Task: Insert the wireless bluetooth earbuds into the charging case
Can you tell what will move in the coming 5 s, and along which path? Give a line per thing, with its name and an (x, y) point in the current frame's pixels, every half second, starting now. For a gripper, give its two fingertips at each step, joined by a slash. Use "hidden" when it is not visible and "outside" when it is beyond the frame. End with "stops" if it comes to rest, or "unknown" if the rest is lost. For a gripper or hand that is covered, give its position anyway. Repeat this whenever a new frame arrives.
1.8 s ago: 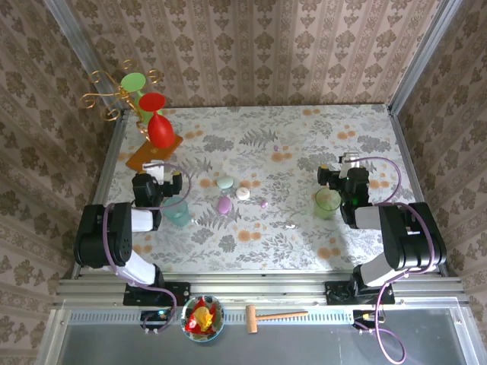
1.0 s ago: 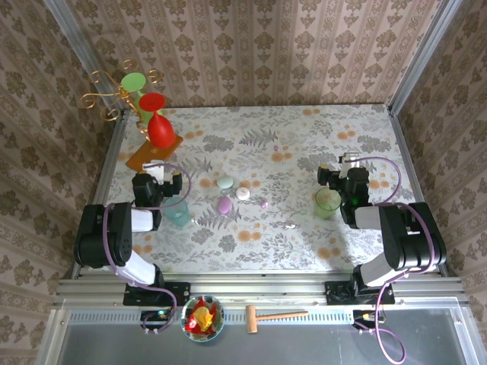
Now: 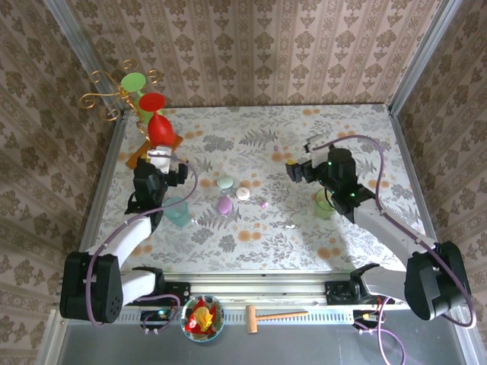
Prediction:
white charging case: (243, 193) (243, 193) (243, 193) hidden (247, 190) (247, 190) (249, 190) (250, 190) (263, 171) hidden hidden
robot's left gripper: (152, 155)/(181, 159) (164, 153)/(192, 161) (169, 157)/(196, 166) (170, 157)/(197, 166) (172, 158)/(199, 168) (173, 158)/(200, 168) (174, 157)/(201, 168) (174, 157)/(201, 167) (200, 152)/(225, 167) (236, 147)/(257, 161) (253, 137)/(269, 146)
robot's right gripper: (290, 160)/(316, 148) (245, 199)/(256, 183) (239, 199)/(248, 186) (237, 192)/(247, 181) (242, 185)/(258, 180) (241, 186)/(256, 182) (243, 189)/(256, 187) (244, 189)/(254, 187) (256, 167)/(267, 168) (270, 144)/(276, 152) (266, 136)/(270, 144)

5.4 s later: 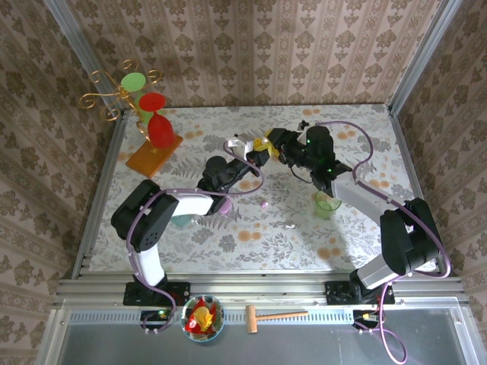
robot's left gripper: (266, 141)/(269, 143) (244, 144)/(247, 147) (242, 164)/(243, 169) (245, 172)/(246, 177) (247, 176)/(247, 180) (248, 168)/(248, 183) (249, 163)/(249, 179) (247, 161)/(248, 174) (248, 161)/(249, 173) stops
robot's right gripper: (266, 135)/(269, 143) (270, 137)/(279, 140) (262, 178)/(266, 167) (251, 176)/(252, 167) (249, 179)/(250, 170) (250, 173)/(250, 169) (251, 171)/(251, 167) (250, 170)/(250, 166) (248, 166)/(248, 162) (247, 167)/(248, 163) (247, 167)/(249, 157)

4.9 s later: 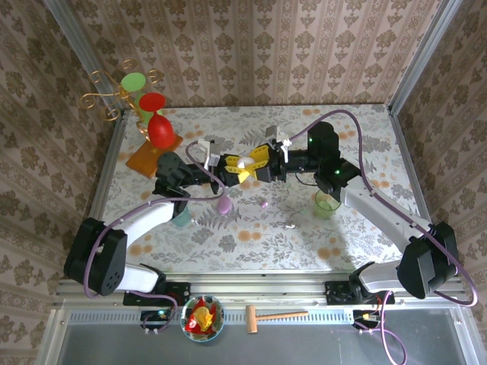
white charging case: (245, 163) (243, 164) (243, 169) (241, 167) (239, 165) (237, 163) (228, 155) stops
robot's left gripper: (249, 166)/(249, 170) (247, 168)/(247, 172) (246, 170)/(246, 174) (245, 169)/(246, 174) (245, 168)/(245, 173) (240, 166)/(241, 171) (229, 157)/(231, 161) stops
robot's right gripper: (247, 168)/(248, 159) (248, 159)/(253, 148) (247, 164)/(254, 146) (242, 168)/(250, 151) (245, 153)/(260, 138) (270, 149)/(290, 142) (280, 202)/(299, 205) (287, 222)/(296, 227) (290, 223)/(295, 228) (290, 225)/(296, 229) (285, 222)/(291, 224)

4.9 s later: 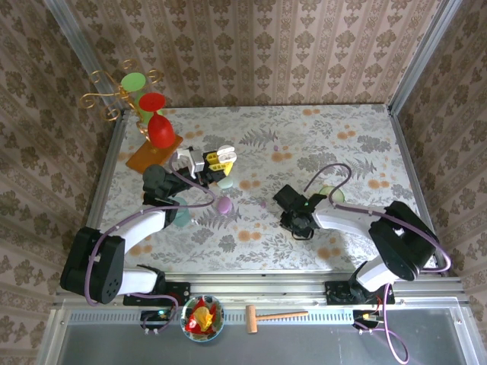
white charging case: (227, 154) (226, 156) (222, 154) (222, 154) (222, 154) (222, 154) (221, 156) stops
robot's left gripper: (229, 157)/(231, 162) (229, 159)/(231, 163) (225, 156)/(227, 160) (225, 156)/(227, 160) (225, 157)/(227, 161) (224, 157)/(226, 161) (224, 158)/(226, 162) stops
robot's right gripper: (288, 224)/(294, 227) (271, 214)/(278, 215) (267, 212)/(279, 212) (271, 215)/(284, 214) (268, 211)/(284, 211) (270, 215)/(286, 214) (272, 214)/(288, 213) (270, 210)/(283, 208) (272, 213)/(281, 211) stops

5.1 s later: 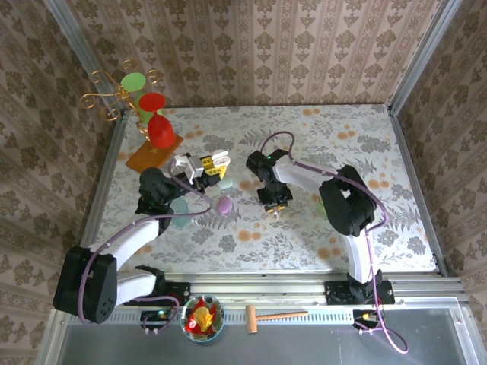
white earbud: (275, 214) (275, 214) (275, 213) (274, 209) (272, 205) (272, 202) hidden hidden hidden hidden hidden
robot's left gripper: (222, 161)/(225, 165) (224, 162)/(227, 166) (225, 162)/(227, 166) (225, 163)/(227, 167) (225, 162)/(227, 166) (227, 164)/(229, 168) (230, 165)/(233, 168) (232, 167)/(234, 170) (232, 165)/(234, 168) (232, 162)/(234, 165) (231, 160)/(233, 163)
robot's right gripper: (273, 209)/(279, 208) (268, 199)/(277, 197) (272, 212)/(280, 210) (272, 214)/(279, 212) (273, 211)/(278, 210) (270, 191)/(275, 189) (255, 171)/(260, 168) (237, 152)/(241, 150) (230, 155)/(234, 153) (229, 156)/(233, 154) (226, 158)/(232, 154)

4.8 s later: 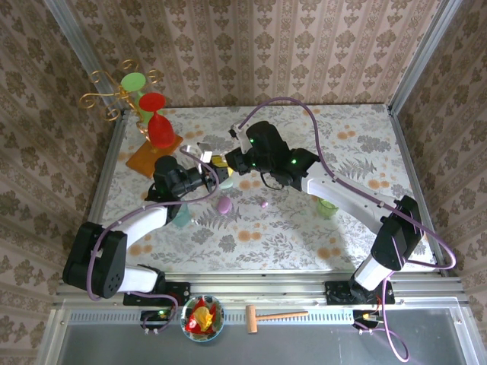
white charging case: (228, 157) (228, 156) (228, 155) (229, 153) (230, 152) (226, 150) (223, 149) (213, 143) (205, 138) stops
white earbud: hidden hidden hidden hidden hidden (228, 148) (226, 147) (215, 140) (207, 135) stops
robot's left gripper: (231, 161)/(233, 164) (231, 160)/(233, 162) (231, 159)/(233, 161) (230, 158)/(232, 161) (229, 157)/(231, 160) (227, 156)/(229, 158) (227, 155)/(229, 157) (212, 145)/(215, 148) (208, 142)/(211, 145) stops
robot's right gripper: (228, 156)/(233, 154) (223, 159)/(236, 152) (226, 150)/(244, 143) (227, 155)/(244, 150) (228, 155)/(244, 149) (234, 152)/(250, 147) (239, 153)/(256, 149) (241, 176)/(254, 173) (209, 206)/(216, 205) (196, 215)/(201, 215) (193, 221)/(198, 221)

